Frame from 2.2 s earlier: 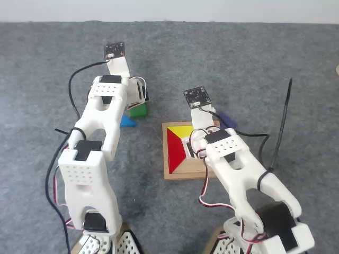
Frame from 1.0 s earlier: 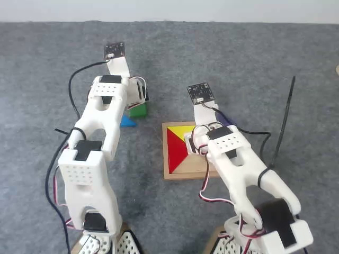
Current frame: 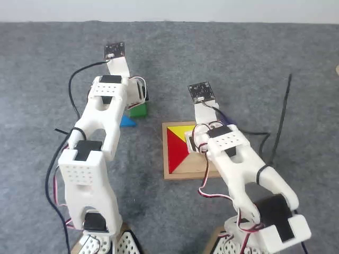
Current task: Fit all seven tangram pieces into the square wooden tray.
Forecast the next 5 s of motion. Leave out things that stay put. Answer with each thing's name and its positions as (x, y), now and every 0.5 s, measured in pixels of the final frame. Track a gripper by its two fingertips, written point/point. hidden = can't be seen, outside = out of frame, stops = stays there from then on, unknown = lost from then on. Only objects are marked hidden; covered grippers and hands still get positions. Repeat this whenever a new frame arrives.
left gripper: (127, 106)/(146, 101) (127, 106)/(146, 101) (127, 106)/(146, 101) (127, 106)/(146, 101) (127, 106)/(146, 101) (128, 110)/(152, 108) (126, 109)/(153, 107) (127, 109)/(151, 107) (130, 110)/(153, 110) (132, 110)/(154, 112) (131, 112)/(153, 114)
right gripper: (208, 147)/(194, 151) (212, 148)/(198, 152) (215, 149)/(201, 153) (212, 150)/(198, 154) (234, 152)/(219, 155) (250, 148)/(232, 149) (251, 151)/(234, 153) stops

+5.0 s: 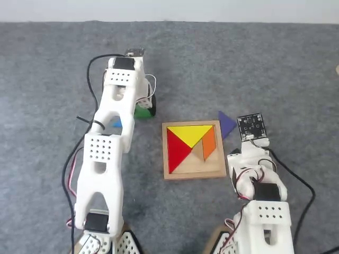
green square: (143, 110) (144, 109) (145, 109) (146, 108) (155, 108) (149, 110) (138, 112) (139, 111) (141, 111) (142, 113) (142, 115)
small blue triangle: (123, 123) (123, 123) (123, 123) (123, 123) (124, 123) (124, 123) (123, 128) (121, 135) stops
left gripper: (131, 112)/(153, 114) (133, 111)/(153, 114) (134, 110)/(154, 113) (135, 110)/(155, 114) (145, 109)/(164, 116) (139, 111)/(157, 117) (124, 115)/(142, 120) (122, 117)/(141, 121) (131, 113)/(151, 116) (132, 113)/(149, 117) (132, 116)/(150, 119)

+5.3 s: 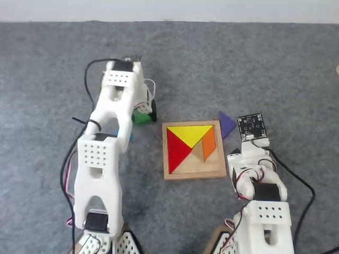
green square: (142, 115) (144, 112) (144, 112) (144, 112) (140, 114) (129, 116) (113, 113) (108, 111) hidden hidden hidden
left gripper: (132, 120)/(155, 121) (133, 111)/(147, 113) (120, 103)/(136, 104) (130, 107)/(149, 110) (131, 112)/(149, 117) (122, 113)/(138, 118) (106, 111)/(121, 117) (129, 113)/(144, 119) (176, 128)/(190, 138) (183, 140)/(196, 151) (178, 138)/(192, 150)
right gripper: (251, 150)/(234, 153) (251, 150)/(234, 153) (251, 150)/(234, 153) (251, 150)/(234, 153) (251, 150)/(234, 153) (251, 150)/(234, 153) (251, 150)/(234, 153) (256, 151)/(240, 153) (270, 152)/(254, 152) (278, 152)/(263, 151) (276, 152)/(261, 150)

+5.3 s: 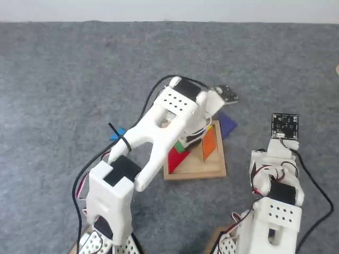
green square: (182, 143) (186, 148) (190, 152) (194, 157) (196, 163) (197, 164) (195, 164) (191, 165) stops
left gripper: (176, 137)/(189, 149) (175, 135)/(188, 147) (174, 133)/(188, 144) (178, 132)/(191, 142) (188, 142)/(199, 151) (190, 145)/(200, 154) (196, 157)/(204, 165) (193, 163)/(201, 171) (188, 157)/(195, 165) (176, 158)/(183, 166) (172, 166)/(178, 173)
right gripper: (275, 152)/(260, 150) (274, 152)/(259, 150) (273, 151)/(258, 150) (276, 151)/(260, 150) (286, 152)/(272, 148) stops

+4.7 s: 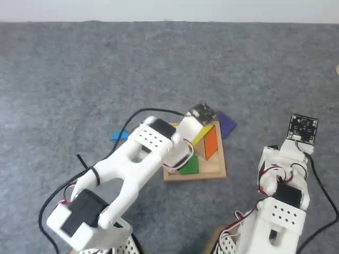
green square: (189, 165) (190, 165) hidden hidden (194, 164) (194, 164) (194, 164) (194, 164) (195, 164) (197, 164) (199, 164)
left gripper: (170, 162)/(176, 169) (174, 168)/(180, 175) (179, 168)/(185, 175) (180, 161)/(186, 168) (180, 155)/(186, 161) (175, 153)/(181, 159) (173, 150)/(180, 157) (174, 147)/(181, 154) (176, 148)/(183, 155) (182, 153)/(189, 161) (188, 156)/(194, 164)

